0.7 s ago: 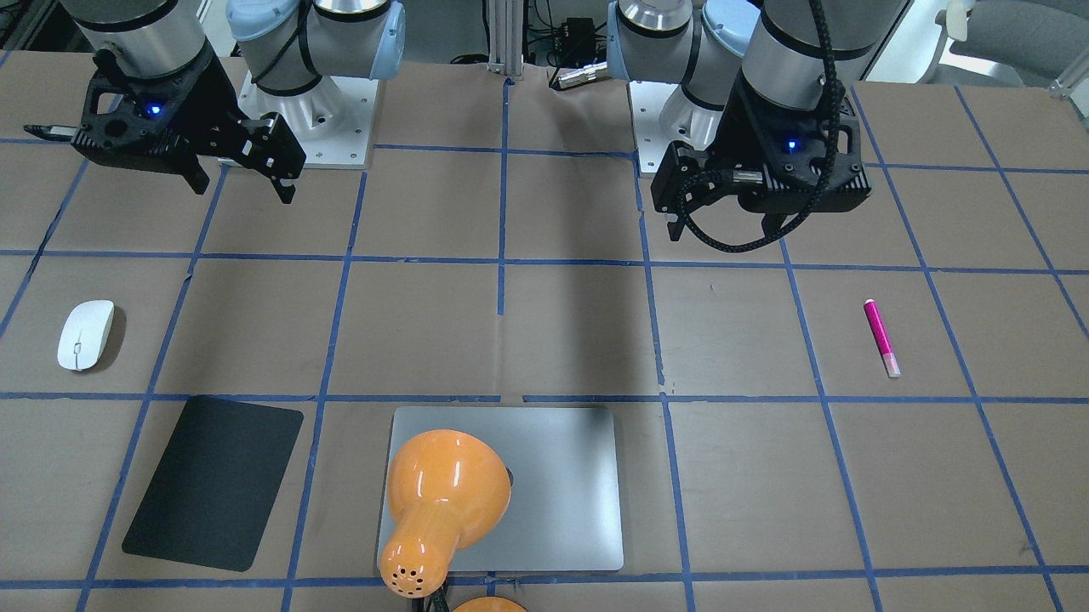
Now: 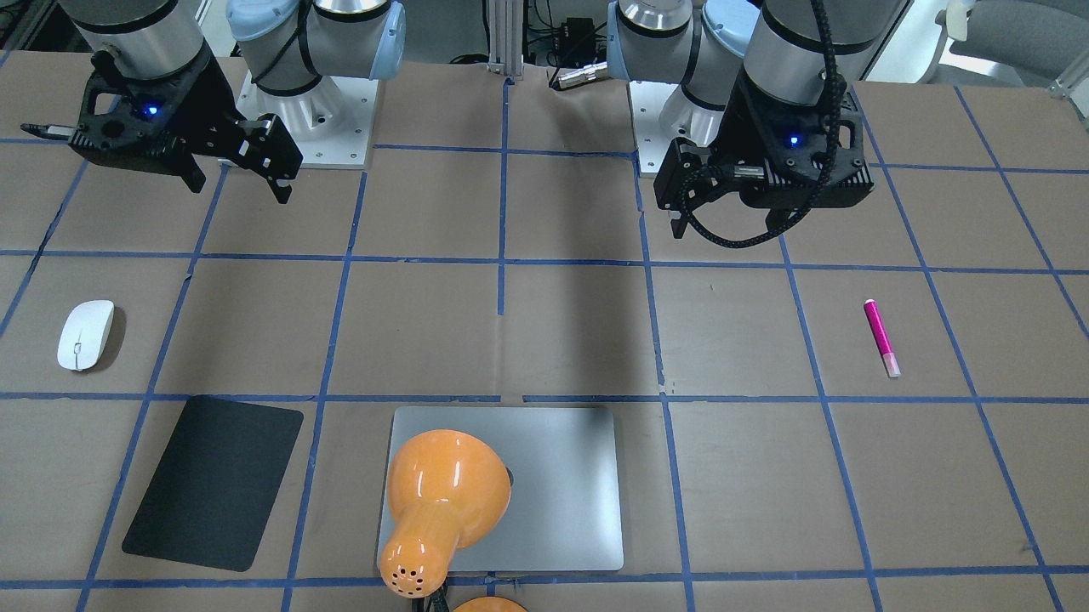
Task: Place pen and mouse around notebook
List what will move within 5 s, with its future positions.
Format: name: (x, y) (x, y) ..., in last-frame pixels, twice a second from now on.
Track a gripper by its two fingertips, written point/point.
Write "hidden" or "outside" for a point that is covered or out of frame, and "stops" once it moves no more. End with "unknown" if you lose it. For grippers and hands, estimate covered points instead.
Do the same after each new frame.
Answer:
pink pen: (881, 338) (881, 338) (881, 338) (881, 338) (881, 338) (878, 335) (875, 332) (855, 330) (758, 333) (660, 337) (548, 332)
robot's left gripper: (766, 231)/(680, 232) (770, 224)/(687, 227) (869, 238)/(793, 239) (942, 287)/(876, 282) (921, 321)/(866, 316) (899, 337)/(857, 334) (880, 340)/(867, 339) (866, 329)/(857, 330) (793, 335)/(786, 339) (666, 336)/(661, 343) (545, 330)/(543, 339)
robot's right gripper: (285, 198)/(206, 188) (264, 201)/(187, 188) (162, 213)/(88, 195) (80, 275)/(5, 267) (68, 332)/outside (81, 344)/(14, 344) (105, 338)/(42, 339) (113, 339)/(51, 341) (115, 341)/(57, 342) (107, 342)/(67, 343) (99, 343)/(59, 344)

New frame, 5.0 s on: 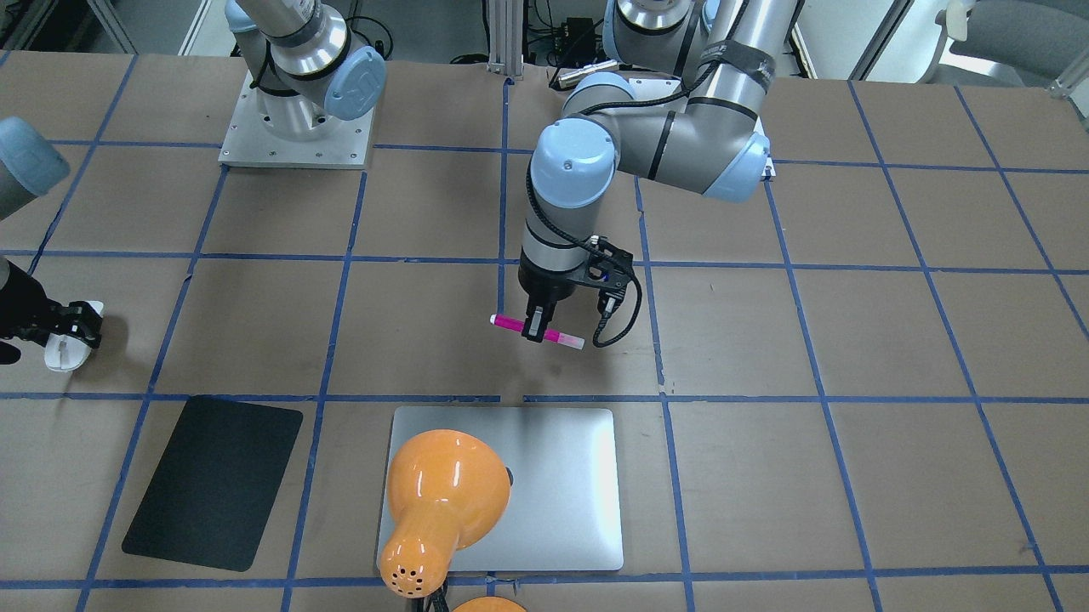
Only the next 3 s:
pink pen: (538, 332) (527, 334) (516, 336) stops
white computer mouse: (73, 337) (106, 389) (138, 442) (180, 475) (209, 485) stops
robot's left gripper: (540, 330)/(538, 338) (516, 329)/(514, 338) (509, 335)/(507, 344) (521, 331)/(508, 368) (590, 303)/(534, 342) (701, 250)/(624, 260) (733, 244)/(655, 249)
robot's right gripper: (97, 344)/(57, 345) (104, 374)/(60, 373) (147, 446)/(103, 442) (209, 491)/(167, 484) (235, 496)/(188, 490) (229, 478)/(157, 468) (240, 335)/(160, 327)

